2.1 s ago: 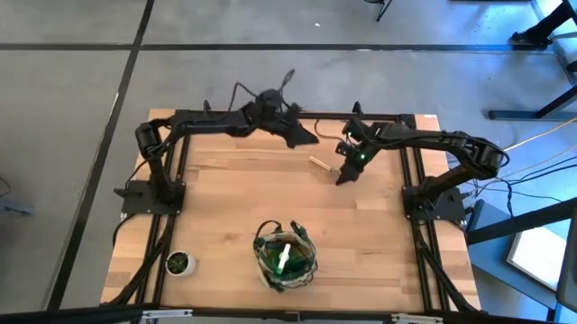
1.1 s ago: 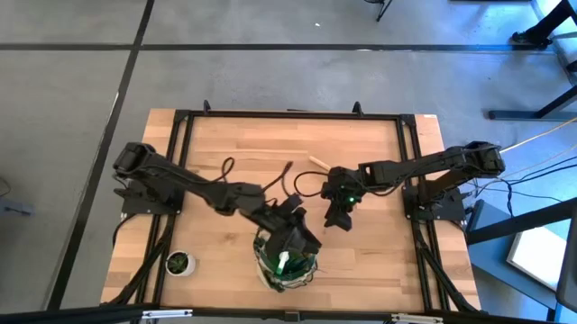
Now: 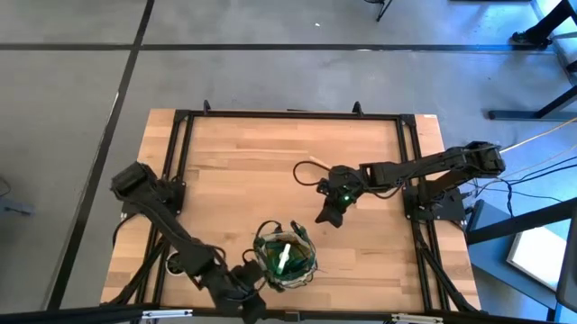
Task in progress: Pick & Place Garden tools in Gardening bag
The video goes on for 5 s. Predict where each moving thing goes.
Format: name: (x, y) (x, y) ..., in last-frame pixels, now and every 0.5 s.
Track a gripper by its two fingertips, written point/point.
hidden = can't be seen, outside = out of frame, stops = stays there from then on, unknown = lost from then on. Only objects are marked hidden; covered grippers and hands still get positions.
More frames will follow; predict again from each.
green gardening bag: (285, 257) (285, 257) (291, 252) (295, 245) (297, 240) stops
robot's left gripper: (265, 305)/(265, 305) (265, 284)/(265, 284) (266, 268)/(266, 268) (266, 252)/(266, 252) (265, 240)/(265, 240) (251, 230)/(251, 230) (247, 213)/(247, 213) (256, 191)/(256, 191) (271, 174)/(271, 174) stops
robot's right gripper: (316, 222)/(316, 222) (313, 224)/(313, 224) (314, 225)/(314, 225) (316, 227)/(316, 227) (316, 227)/(316, 227) (321, 218)/(321, 218) (330, 188)/(330, 188) (330, 163)/(335, 159) (326, 166)/(333, 161) (324, 169)/(330, 162) (325, 170)/(330, 166)

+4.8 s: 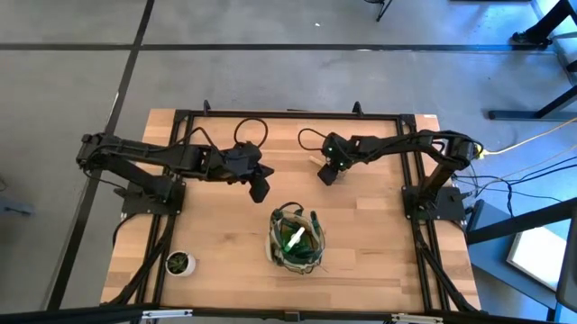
hand rake with wooden handle: (329, 168) (331, 171) (319, 172) (303, 157) (294, 146) (292, 141) (291, 139) (291, 139) (292, 136) (288, 147) (292, 144)
robot's left gripper: (274, 171)/(274, 171) (274, 171)/(274, 171) (273, 166)/(273, 166) (272, 154)/(272, 154) (279, 141)/(280, 147) (280, 133)/(283, 143) (283, 126)/(286, 137) (287, 127)/(290, 135) (284, 132)/(286, 136) (289, 146)/(290, 150) (296, 155)/(296, 158)
robot's right gripper: (324, 172)/(330, 166) (328, 172)/(330, 170) (316, 173)/(318, 172) (303, 159)/(305, 159) (293, 146)/(294, 147) (291, 140)/(292, 141) (290, 140)/(291, 141) (289, 140)/(291, 141) (285, 129)/(286, 131) (286, 75)/(285, 77) (306, 116)/(301, 114)

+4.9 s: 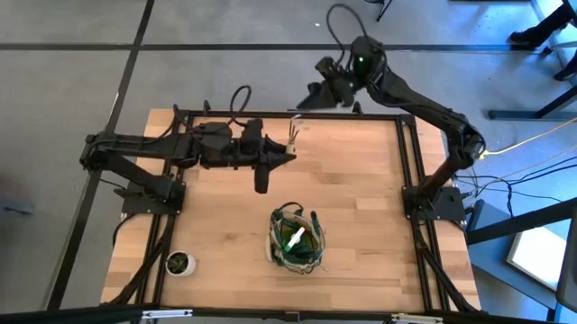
hand rake with wooden handle: (292, 142) (294, 150) (294, 150) (294, 150) (297, 151) (314, 163) (342, 188) (344, 198) (345, 204) stops
robot's left gripper: (295, 151)/(296, 155) (299, 162)/(300, 165) (300, 165)/(300, 168) (300, 166)/(300, 169) (300, 159)/(300, 162) (321, 172)/(320, 173) (349, 200)/(349, 202) (350, 217)/(350, 220) stops
robot's right gripper: (302, 106)/(296, 105) (318, 136)/(317, 132) (317, 178)/(316, 174) (308, 199)/(307, 197) (318, 218)/(317, 217) (356, 212)/(355, 211) (361, 210)/(360, 209) (365, 207)/(357, 199) (354, 204)/(346, 193) (350, 210)/(340, 198) (345, 212)/(337, 201)

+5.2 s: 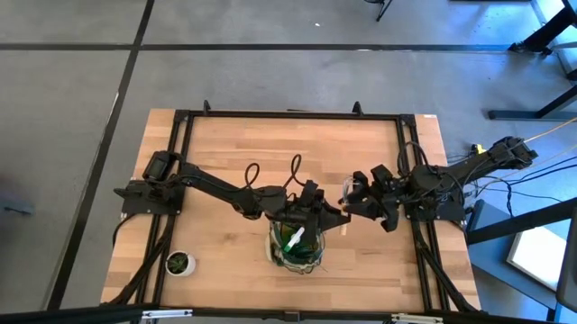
hand rake with wooden handle: (345, 205) (347, 206) (351, 215) (355, 227) (346, 231) (327, 229) (316, 227) (316, 226) (316, 226) (317, 227) (320, 230)
robot's left gripper: (350, 217)/(350, 219) (349, 219)/(349, 221) (346, 226)/(347, 230) (334, 225)/(335, 229) (316, 204)/(319, 209) (316, 205)/(318, 210) (313, 226)/(314, 232) (309, 235)/(310, 242) (310, 231)/(311, 237) (310, 220)/(310, 220) (314, 226)/(315, 226)
robot's right gripper: (343, 211)/(338, 203) (342, 210)/(340, 207) (345, 210)/(344, 207) (354, 234)/(352, 230) (343, 240)/(341, 236) (323, 234)/(322, 230) (308, 231)/(308, 227) (310, 229)/(310, 226) (314, 231)/(314, 227) (314, 232)/(314, 229) (316, 237)/(317, 233)

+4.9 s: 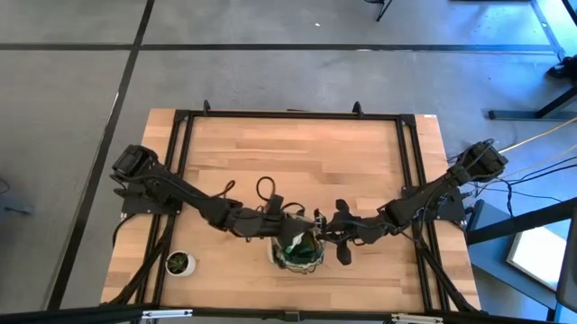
robot's left gripper: (314, 224)/(314, 224) (320, 220)/(320, 220) (326, 228)/(326, 228) (324, 231)/(324, 231) (321, 234)/(321, 234) (320, 235)/(320, 235) (320, 236)/(320, 236) (319, 236)/(319, 236) (325, 229)/(325, 229) (321, 212)/(321, 212) (305, 258)/(305, 258)
robot's right gripper: (316, 236)/(316, 232) (317, 239)/(317, 235) (318, 240)/(318, 237) (318, 241)/(318, 237) (316, 247)/(315, 235) (316, 250)/(317, 233) (321, 254)/(321, 235) (346, 244)/(347, 225) (346, 240)/(350, 225) (345, 246)/(348, 230) (350, 266)/(347, 249)

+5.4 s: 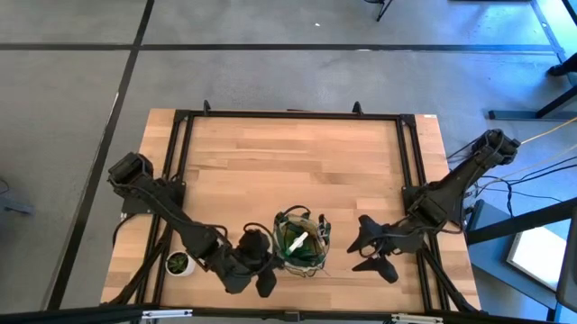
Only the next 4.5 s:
robot's left gripper: (285, 262)/(285, 262) (270, 257)/(270, 257) (266, 251)/(266, 251) (274, 250)/(274, 250) (279, 237)/(279, 237) (274, 235)/(274, 235) (289, 241)/(289, 241) (289, 239)/(289, 239) stops
robot's right gripper: (353, 271)/(348, 254) (352, 259)/(346, 241) (349, 253)/(344, 235) (345, 246)/(341, 229) (346, 248)/(342, 231) (347, 247)/(344, 230) (348, 245)/(345, 227) (353, 254)/(350, 238) (353, 249)/(352, 239) (354, 232)/(354, 232)

